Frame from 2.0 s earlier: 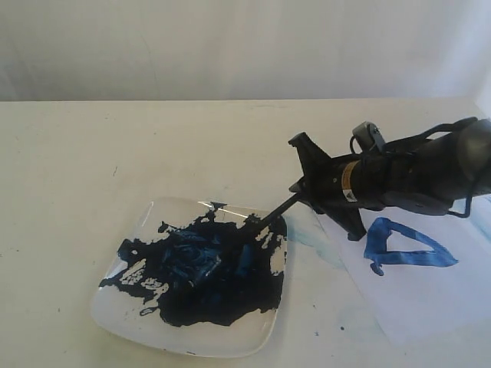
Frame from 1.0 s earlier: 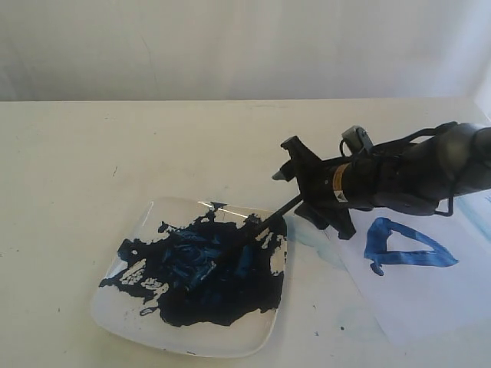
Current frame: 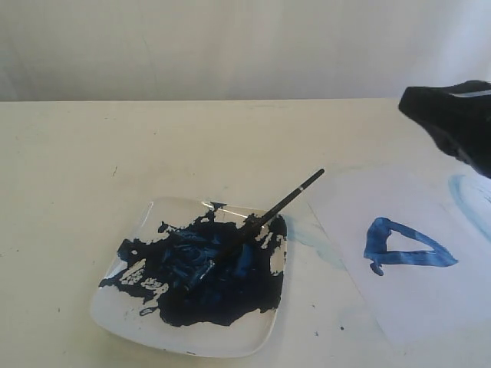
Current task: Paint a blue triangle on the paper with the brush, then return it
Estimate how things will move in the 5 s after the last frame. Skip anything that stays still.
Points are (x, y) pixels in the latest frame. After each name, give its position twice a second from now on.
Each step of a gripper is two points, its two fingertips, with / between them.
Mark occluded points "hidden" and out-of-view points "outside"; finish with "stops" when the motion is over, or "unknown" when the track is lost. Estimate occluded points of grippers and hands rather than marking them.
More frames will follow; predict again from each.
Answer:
robot's right gripper: (405, 99)/(417, 102) (437, 86)/(437, 86) (484, 53)/(484, 53) outside outside outside outside outside stops

